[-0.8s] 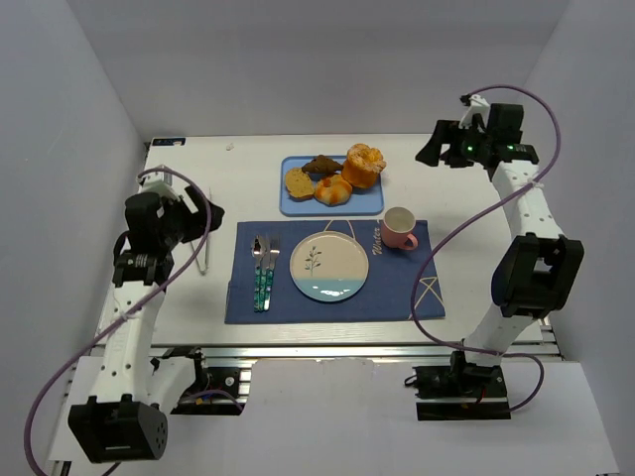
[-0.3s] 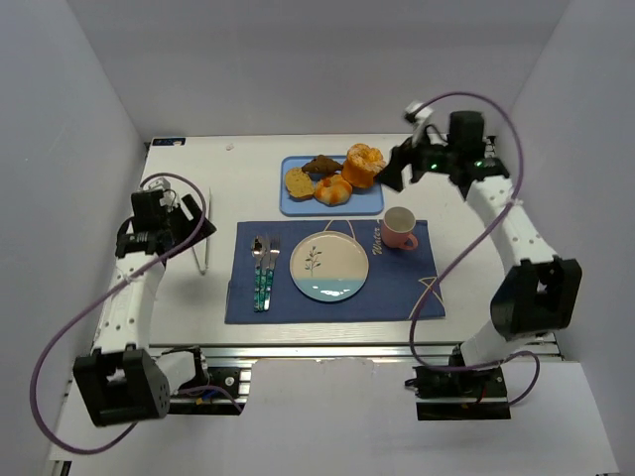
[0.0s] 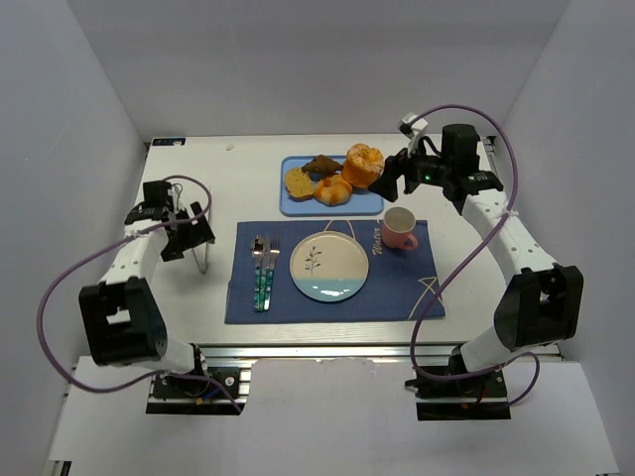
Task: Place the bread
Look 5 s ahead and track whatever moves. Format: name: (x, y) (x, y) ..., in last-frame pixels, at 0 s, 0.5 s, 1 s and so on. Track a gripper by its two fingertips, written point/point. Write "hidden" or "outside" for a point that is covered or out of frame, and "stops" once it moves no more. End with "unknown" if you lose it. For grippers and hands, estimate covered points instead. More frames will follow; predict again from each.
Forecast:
yellow bread slice: (299, 183) (299, 183) (299, 183) (299, 183) (299, 183) (299, 183) (299, 183) (299, 183) (299, 182) (304, 188) (318, 218)
metal tongs: (199, 230) (201, 230) (200, 227) (203, 216) (244, 200) (269, 189) (265, 188) (266, 191) (271, 194) (272, 202) (275, 234)
robot's left gripper: (185, 254)/(212, 242) (190, 253)/(214, 247) (191, 246)/(207, 242) (209, 235)/(209, 235) (244, 203)/(253, 198) (266, 199)/(274, 194) (258, 196)/(267, 192) (259, 200)/(268, 195) (267, 206)/(272, 203) (271, 198)/(274, 196) (271, 243)/(274, 242)
robot's right gripper: (367, 187)/(385, 170) (366, 188)/(383, 174) (366, 187)/(384, 174) (367, 187)/(385, 174) (371, 182)/(389, 170) (377, 185)/(395, 174) stops

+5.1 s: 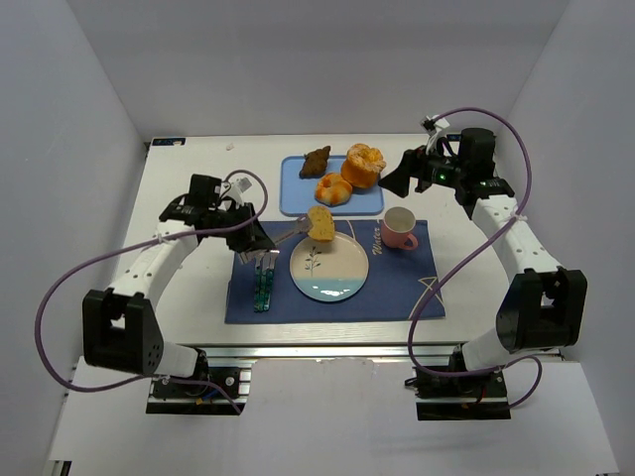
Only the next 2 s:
yellow bread slice: (320, 223) (328, 253) (329, 262) stops
metal tongs: (276, 240) (280, 264) (274, 253) (209, 243) (189, 247)
robot's left gripper: (271, 248)/(275, 247) (275, 279)/(279, 278) (263, 263)/(272, 261) (193, 240)/(197, 238) (182, 266)/(197, 263)

